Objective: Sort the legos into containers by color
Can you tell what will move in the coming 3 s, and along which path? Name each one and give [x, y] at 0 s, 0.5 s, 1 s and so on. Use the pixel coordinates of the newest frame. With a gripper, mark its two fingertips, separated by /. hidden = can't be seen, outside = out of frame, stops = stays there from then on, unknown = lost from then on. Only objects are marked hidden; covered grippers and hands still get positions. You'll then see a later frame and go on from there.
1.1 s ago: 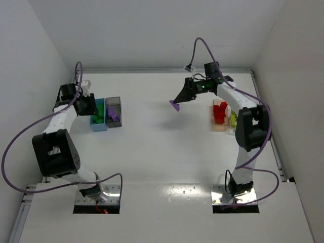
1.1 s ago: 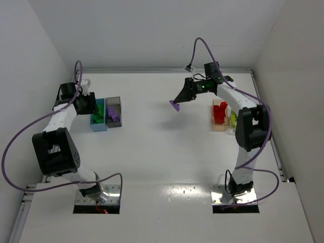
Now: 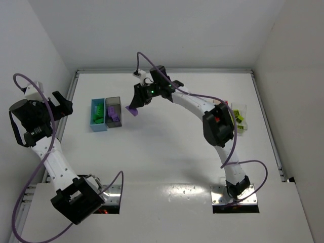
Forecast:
purple lego piece: [132, 110] [125, 104] [118, 102] [114, 103] [112, 104] [113, 103] [115, 105]
robot's left gripper: [53, 108]/[71, 102] [54, 111]/[72, 105] [56, 114]/[74, 108] [57, 115]/[75, 110] [57, 115]/[75, 111] [57, 116]/[76, 111] [81, 114]/[96, 112]
robot's right gripper: [131, 107]/[133, 105] [122, 100]/[125, 99] [117, 99]/[120, 98] [110, 100]/[113, 99] [111, 101]/[114, 100] [108, 99]/[117, 95] [126, 84]/[136, 77]

